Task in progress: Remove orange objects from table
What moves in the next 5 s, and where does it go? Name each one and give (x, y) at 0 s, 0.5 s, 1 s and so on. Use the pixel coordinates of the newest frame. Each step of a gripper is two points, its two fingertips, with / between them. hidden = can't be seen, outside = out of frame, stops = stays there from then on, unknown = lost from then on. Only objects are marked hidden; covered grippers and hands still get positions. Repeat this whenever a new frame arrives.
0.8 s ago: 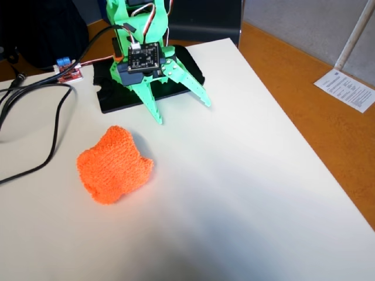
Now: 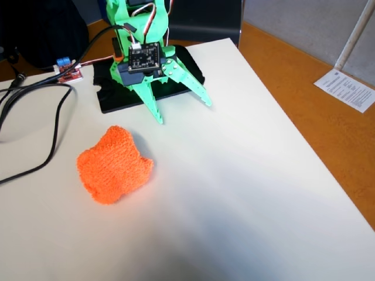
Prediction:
orange fluffy cloth: (114, 166) (114, 166) (114, 166) (114, 166) (114, 166) (114, 166) (114, 166) (103, 167) (102, 171) (256, 97) hidden
green gripper: (161, 124)/(210, 105) (162, 124)/(210, 105) (165, 123)/(213, 103) (122, 111)/(192, 93) (79, 108)/(150, 104) (74, 135)/(128, 146) (78, 150)/(132, 154) (77, 158)/(118, 159) (86, 155)/(109, 157) (248, 78)/(249, 93) outside

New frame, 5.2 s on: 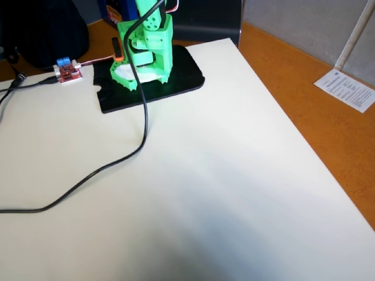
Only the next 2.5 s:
green gripper: outside outside outside (316, 10)/(350, 28) (240, 63)/(284, 65) (163, 115)/(217, 102)

